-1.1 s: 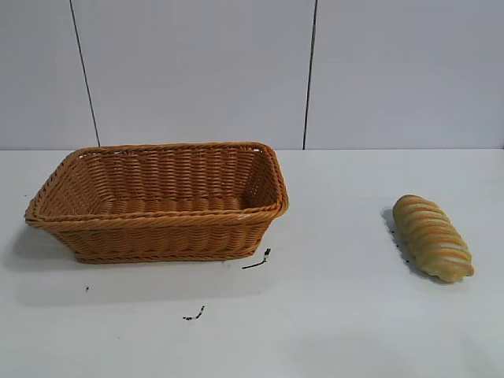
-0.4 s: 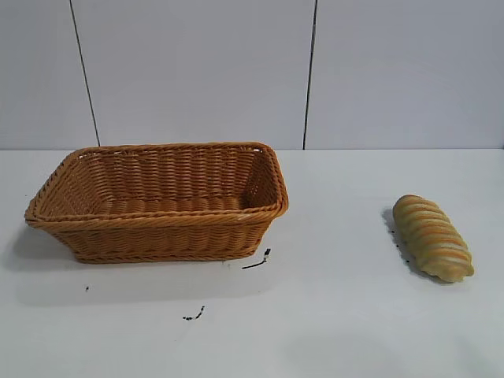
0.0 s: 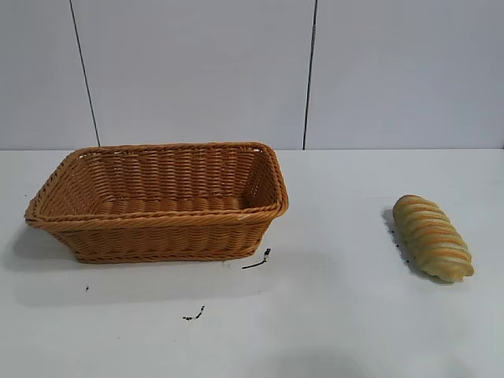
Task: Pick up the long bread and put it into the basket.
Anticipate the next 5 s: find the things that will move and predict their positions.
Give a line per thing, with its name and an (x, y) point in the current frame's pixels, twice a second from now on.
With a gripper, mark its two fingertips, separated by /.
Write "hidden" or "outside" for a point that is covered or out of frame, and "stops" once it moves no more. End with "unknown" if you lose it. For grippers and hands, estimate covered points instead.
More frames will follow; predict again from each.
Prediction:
long striped bread: (432, 238) (432, 238) (432, 238) (432, 238) (432, 238) (434, 238) (428, 198) (400, 97) (264, 69) (152, 73) (150, 156)
black robot gripper: outside outside (406, 167)/(489, 168) (390, 217)/(465, 216) (396, 231)/(470, 232) (404, 238)/(461, 238) (411, 199)/(440, 193) (384, 100)/(410, 93) (253, 76)/(271, 68) (147, 87)/(157, 79) (147, 171)/(156, 161)

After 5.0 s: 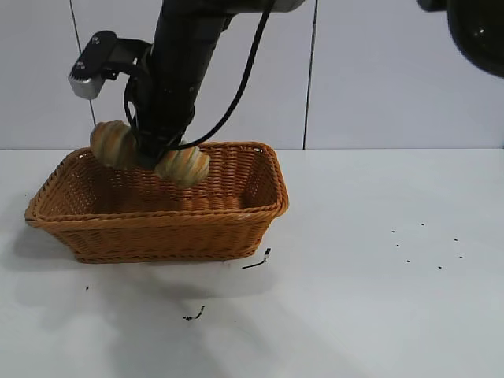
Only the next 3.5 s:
long striped bread: (150, 154) (153, 173) (143, 216) stops
black robot gripper: (146, 169)/(156, 160) (150, 188)/(159, 178) (146, 182)/(157, 169) (204, 119)/(239, 107) (288, 93)/(346, 85) (378, 81)/(440, 80) outside outside

